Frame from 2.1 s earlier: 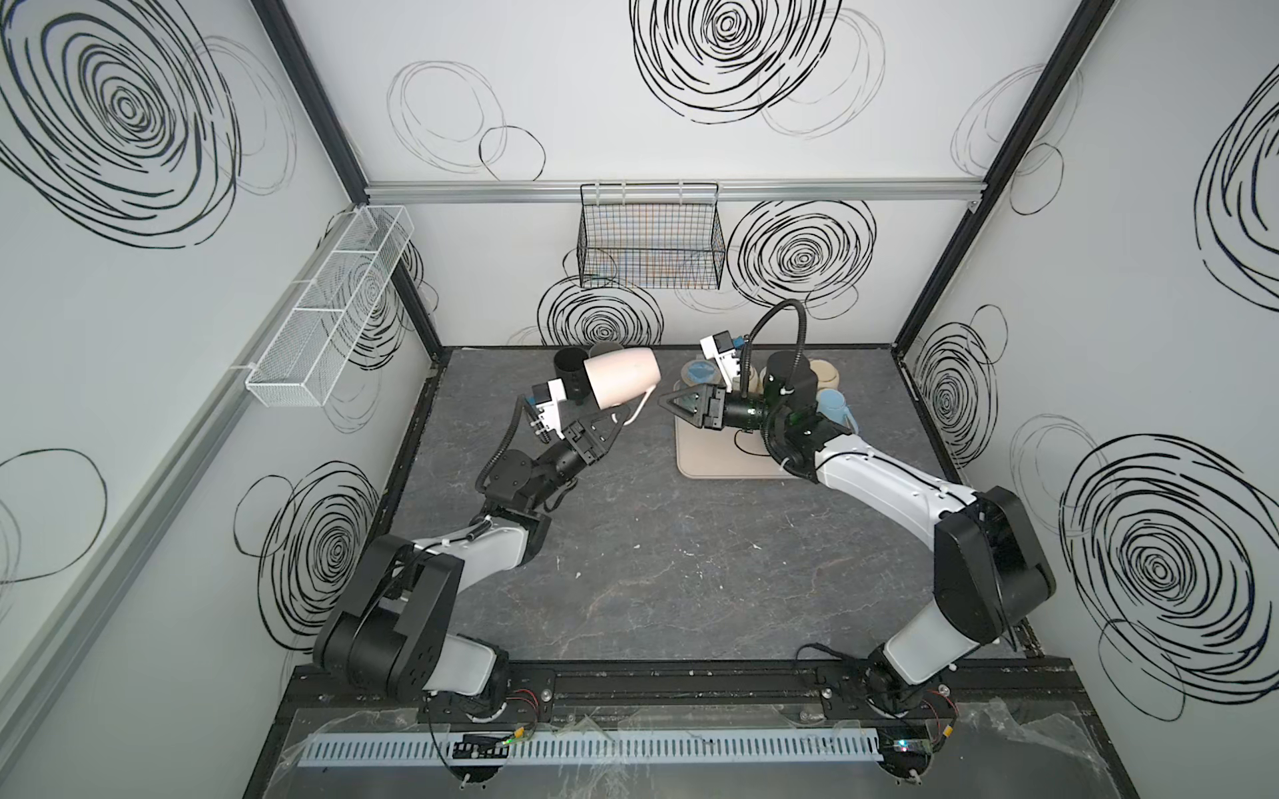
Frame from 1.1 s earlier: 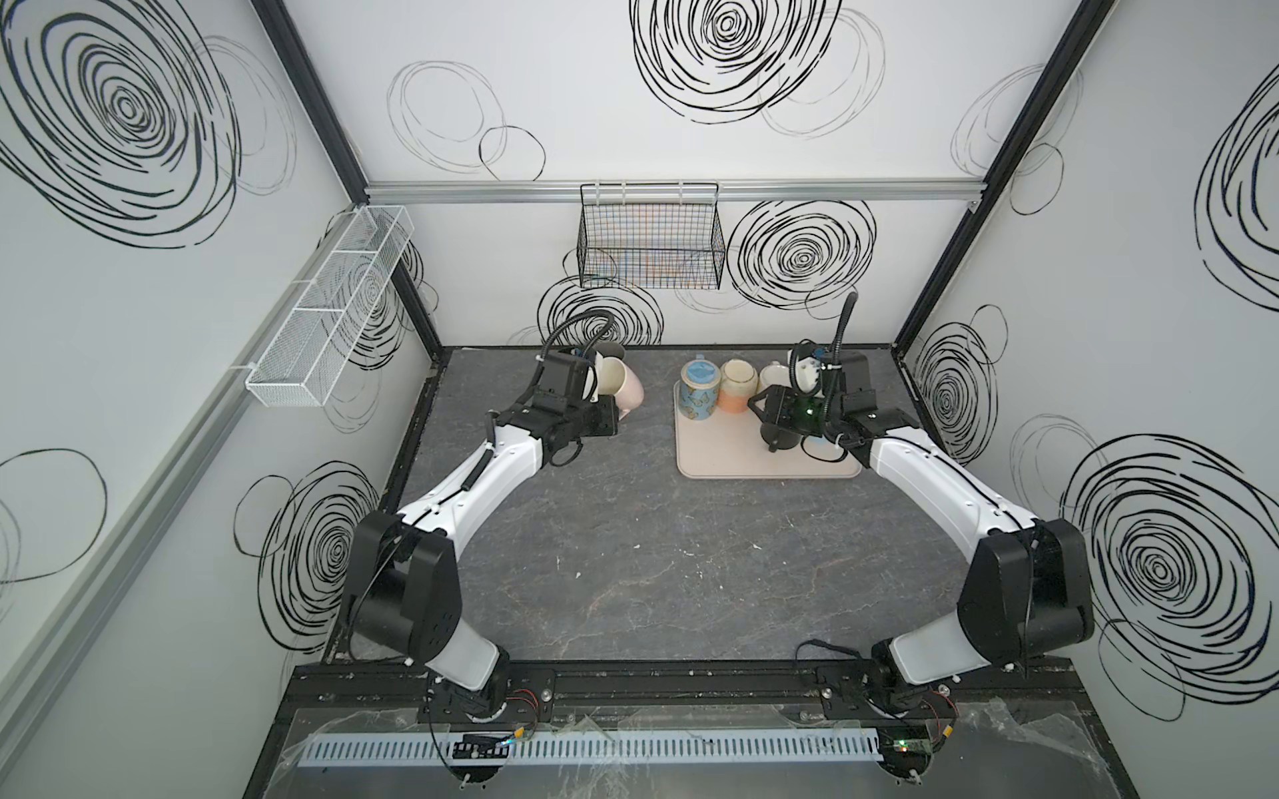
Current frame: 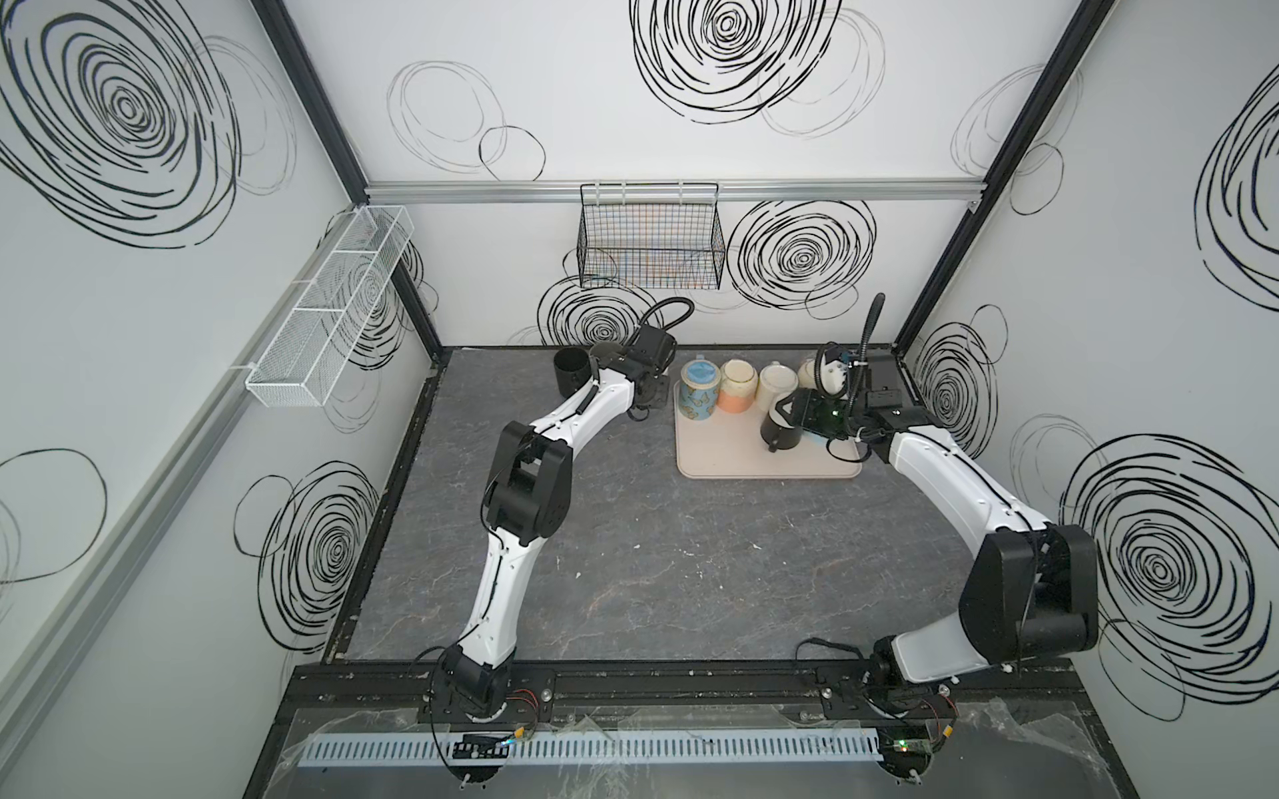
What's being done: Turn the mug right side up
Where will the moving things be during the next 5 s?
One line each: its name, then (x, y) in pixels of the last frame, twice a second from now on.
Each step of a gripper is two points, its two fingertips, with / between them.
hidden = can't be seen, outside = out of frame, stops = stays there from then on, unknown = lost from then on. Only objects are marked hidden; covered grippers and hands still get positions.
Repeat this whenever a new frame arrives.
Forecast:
black mug with white base: (781, 421) (781, 421) (781, 421) (781, 421) (781, 421) (781, 421) (781, 421) (781, 421) (780, 422) (765, 427) (729, 438)
robot's left gripper: (642, 391)/(648, 392) (638, 394)/(644, 395) (635, 394)/(641, 395) (631, 384)/(644, 386) (629, 383)/(645, 385) (622, 366)/(644, 368) (602, 416)/(625, 417) (592, 475)/(615, 476) (583, 491)/(606, 492) (587, 492)/(610, 493) (606, 495)/(629, 496)
robot's right gripper: (777, 407)/(796, 413) (781, 412)/(800, 418) (784, 418)/(802, 424) (784, 418)/(803, 425) (784, 420)/(803, 426) (790, 433)/(813, 440) (769, 439)/(795, 443) (754, 441)/(780, 445) (765, 439)/(782, 441) (765, 455)/(771, 455) (723, 470)/(734, 467)

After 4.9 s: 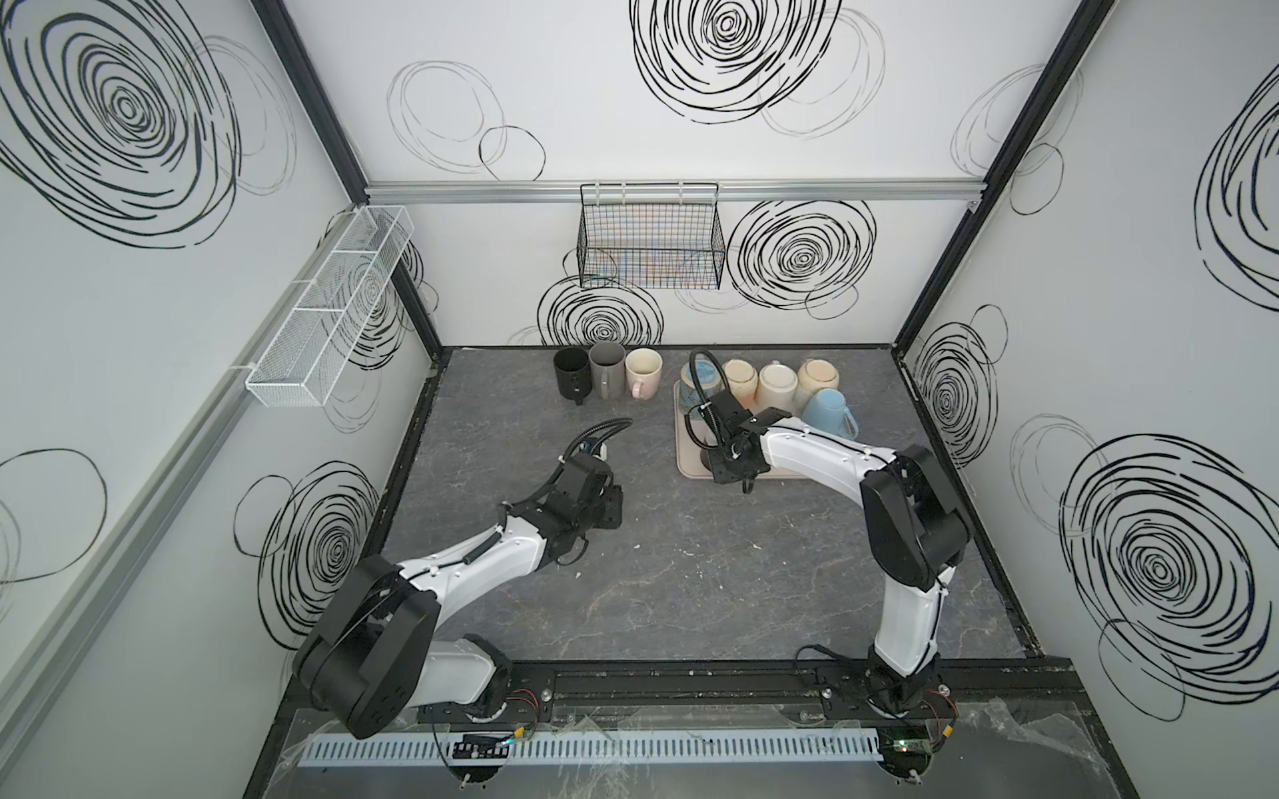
black mug with white base: (731, 437) (724, 440) (717, 441) (728, 431) (736, 407) (704, 381) (639, 391) (633, 387) (627, 382) (617, 382) (592, 394)
robot's left gripper: (599, 495)/(622, 496) (615, 494)/(637, 495) (618, 491)/(641, 493) (614, 484)/(637, 485) (607, 464)/(632, 464) (584, 452)/(611, 449) (610, 438)/(621, 436) (617, 423)/(621, 425) (621, 412)/(622, 412) (617, 412)/(618, 412) (593, 426)/(595, 425)
robot's right gripper: (731, 469)/(737, 468) (716, 461)/(733, 457) (721, 457)/(726, 456) (728, 458)/(733, 457) (741, 431)/(745, 431) (706, 406)/(709, 406) (647, 418)/(649, 417) (634, 420)/(635, 419) (628, 410)/(629, 409) (628, 412)/(633, 408) (657, 394)/(666, 390)

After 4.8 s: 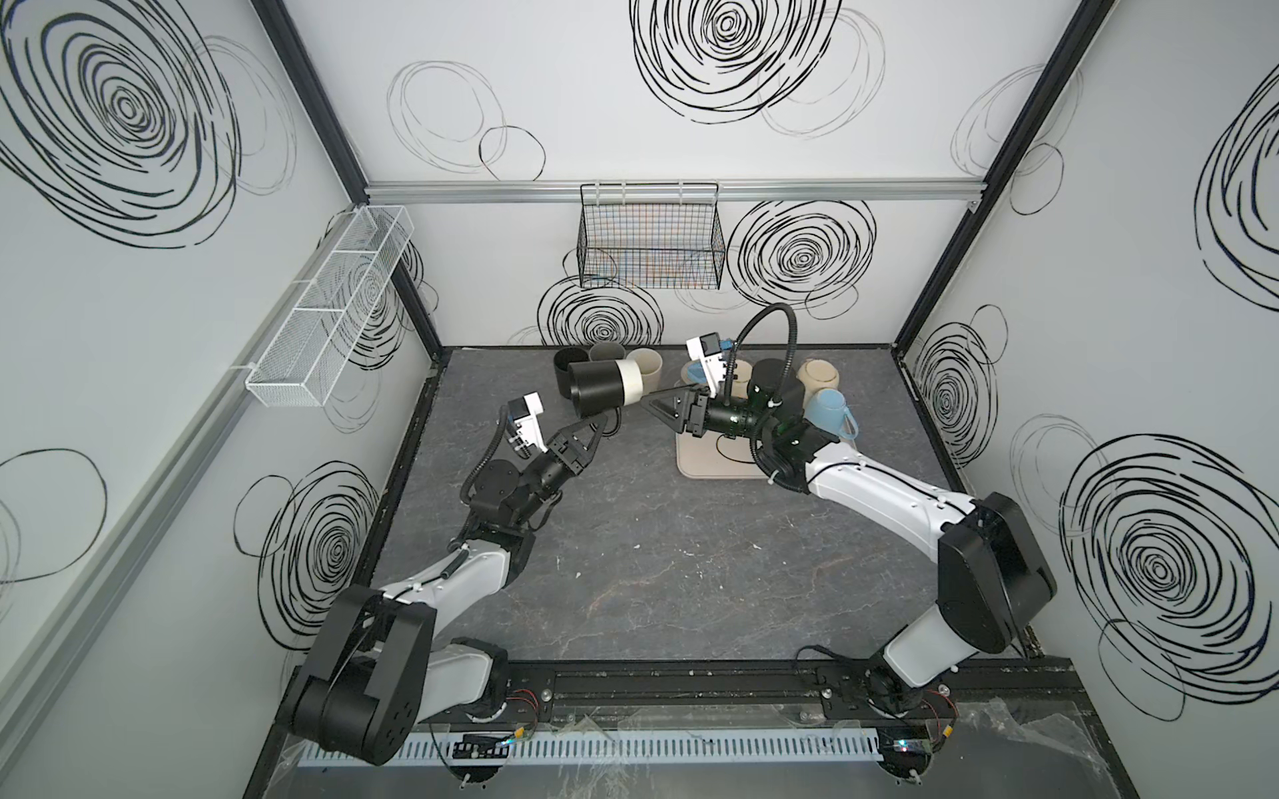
black mug with white base: (605, 386) (566, 409) (528, 360) (519, 346) (525, 353) (530, 368) stops
light blue mug: (825, 415) (825, 415) (825, 415) (825, 415) (825, 415) (825, 415) (821, 417) (798, 424) (776, 430) (759, 438) (757, 441)
robot's left gripper: (602, 417)/(603, 416) (564, 436)/(567, 434) (522, 385)/(527, 382) (510, 358)/(516, 356) (528, 372)/(533, 371) (536, 387)/(542, 386) (536, 385)/(553, 382) (526, 370)/(547, 367) (561, 417)/(584, 414) (610, 458)/(632, 458) (644, 469)/(666, 471)
robot's right gripper: (643, 402)/(651, 398) (687, 386)/(698, 385) (747, 378)/(761, 382) (809, 366)/(826, 374) (827, 377)/(845, 387) (843, 381)/(861, 392) (836, 389)/(854, 400) (829, 395)/(847, 405) (793, 411)/(811, 420) (765, 425)/(782, 434) (761, 431)/(784, 426)

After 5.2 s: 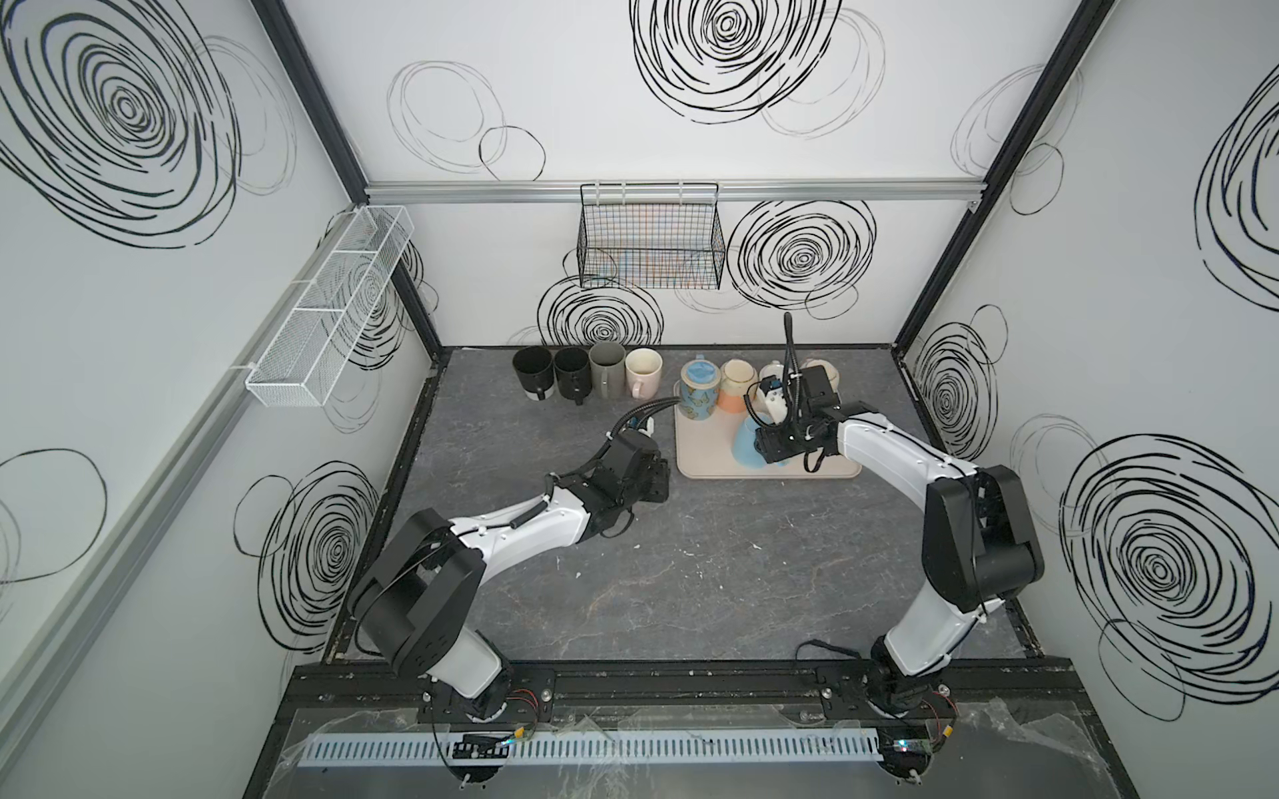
light blue mug: (755, 441) (748, 443) (747, 443) (742, 440) (750, 424) (721, 397) (694, 385) (679, 378) (656, 384) (638, 419) (650, 413)
robot's left gripper: (648, 467)/(670, 468) (655, 470)/(676, 471) (655, 469)/(676, 470) (651, 475)/(673, 475) (646, 469)/(667, 466) (662, 439)/(677, 433) (674, 422)/(681, 415) (676, 410)/(677, 409) (653, 413)/(653, 411) (631, 447)/(634, 445) (637, 435)/(641, 435)
robot's right gripper: (757, 447)/(780, 438) (754, 458)/(770, 450) (763, 452)/(767, 450) (759, 452)/(764, 451) (760, 439)/(764, 440) (735, 408)/(737, 409) (703, 406)/(705, 406) (691, 402)/(692, 402) (686, 397)/(693, 396) (709, 393)/(719, 395) (740, 385)/(750, 389)

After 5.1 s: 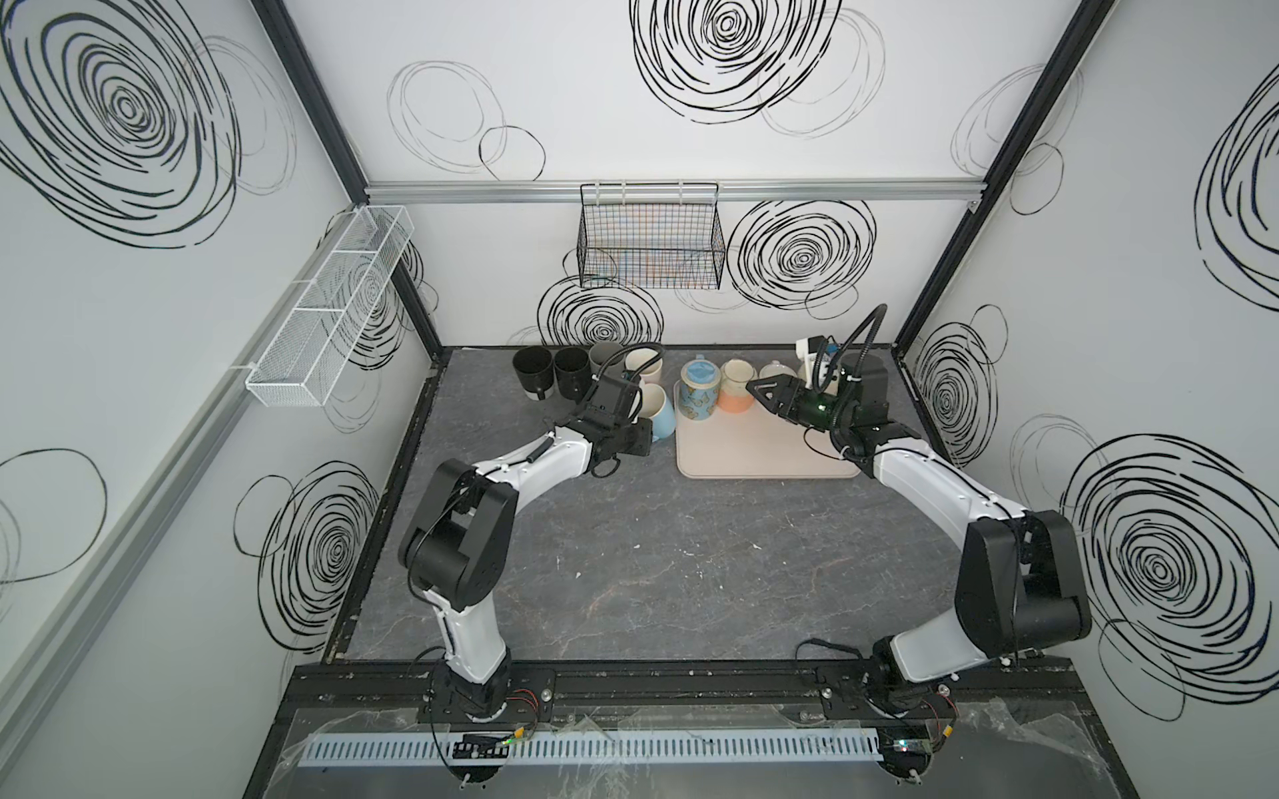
rounded beige mug: hidden (815, 386) (815, 386) (815, 386) (815, 386) (814, 388) (805, 407) (780, 426) (764, 429) (757, 433) (739, 443)
robot's left gripper: (639, 430)/(644, 431) (643, 413)/(647, 415) (639, 410)/(644, 412) (629, 407)/(641, 413) (618, 395)/(638, 404) (611, 411)/(633, 419) (615, 428)/(637, 436) (624, 442)/(646, 451) (657, 459)/(680, 469) (690, 488)/(711, 499) (697, 486)/(718, 494)
robot's right gripper: (749, 386)/(759, 391) (772, 380)/(783, 387) (801, 367)/(816, 376) (807, 354)/(825, 364) (813, 342)/(833, 350) (816, 356)/(833, 363) (822, 391)/(837, 399) (777, 419)/(794, 427) (794, 390)/(811, 397) (786, 429)/(797, 432) (767, 451)/(775, 454)

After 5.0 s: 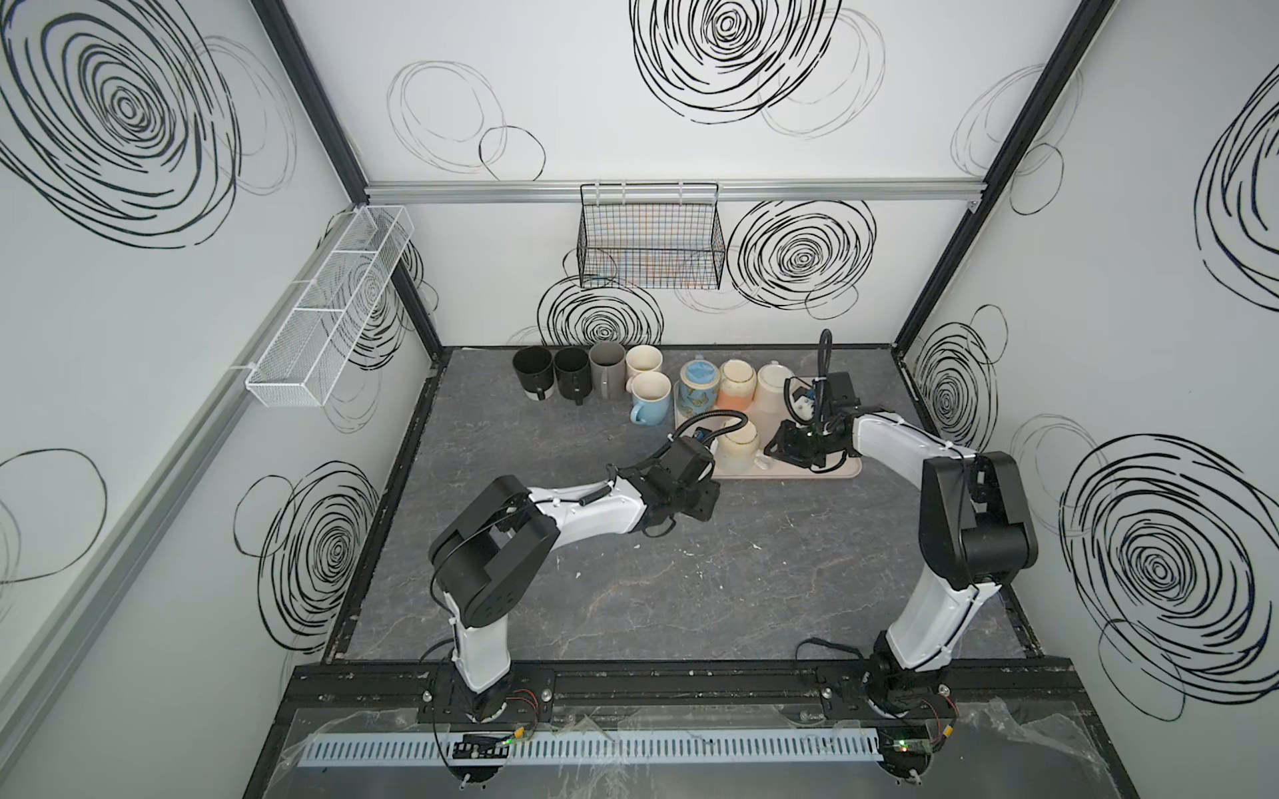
robot's left gripper: (696, 485)/(717, 493) (681, 485)/(702, 491) (675, 484)/(696, 489) (661, 485)/(682, 490) (658, 475)/(679, 478) stops
robot's right gripper: (765, 452)/(773, 455) (745, 454)/(761, 452) (745, 468)/(764, 457) (743, 460)/(749, 457) (740, 462)/(746, 459) (735, 456)/(740, 455) stops

